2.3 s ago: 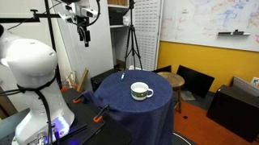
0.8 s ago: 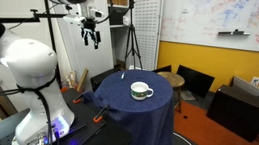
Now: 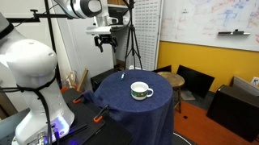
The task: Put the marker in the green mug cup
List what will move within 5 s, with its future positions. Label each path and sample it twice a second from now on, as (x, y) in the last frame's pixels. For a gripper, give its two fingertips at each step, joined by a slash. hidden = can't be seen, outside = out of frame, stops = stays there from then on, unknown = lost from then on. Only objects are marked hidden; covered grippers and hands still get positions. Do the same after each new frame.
gripper: (115, 52)/(103, 52) (117, 56)/(105, 57) (117, 59)/(106, 59) (118, 60)/(106, 60) (121, 64)/(110, 64) (124, 67)/(114, 67) (125, 70)/(115, 69) (127, 72)/(118, 72) (128, 73)/(119, 73) (128, 74)/(120, 74) (128, 75)/(121, 75)

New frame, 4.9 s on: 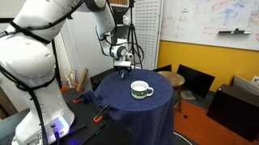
green and white marker: (123, 76) (123, 76) (123, 76) (124, 74) (125, 71) (125, 68) (125, 67) (126, 66) (132, 65) (137, 66) (141, 66)
gripper: (128, 75)/(120, 74) (126, 75)/(122, 75) (125, 75)/(123, 75) (126, 74)/(124, 74) (127, 70)/(126, 70) (127, 66)/(125, 66) (127, 64)/(125, 64) (129, 64)/(127, 64) (136, 63)/(133, 63) (141, 63)/(138, 64) (146, 63)/(143, 63)

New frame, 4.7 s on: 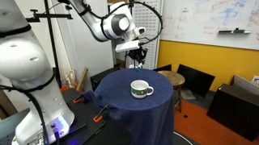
green and white marker: (140, 66) (143, 66) (142, 64) (142, 64) (142, 64) (142, 70) (142, 75) (142, 82) (140, 85) stops
gripper: (143, 63)/(141, 64) (147, 63)/(145, 63) (145, 62)/(142, 63) (144, 61)/(142, 62) (143, 62)/(141, 62) (144, 68)/(142, 68) (144, 73)/(142, 72) (144, 74)/(140, 74) (146, 74)/(137, 74) (145, 73)/(136, 73) (143, 67)/(134, 67)

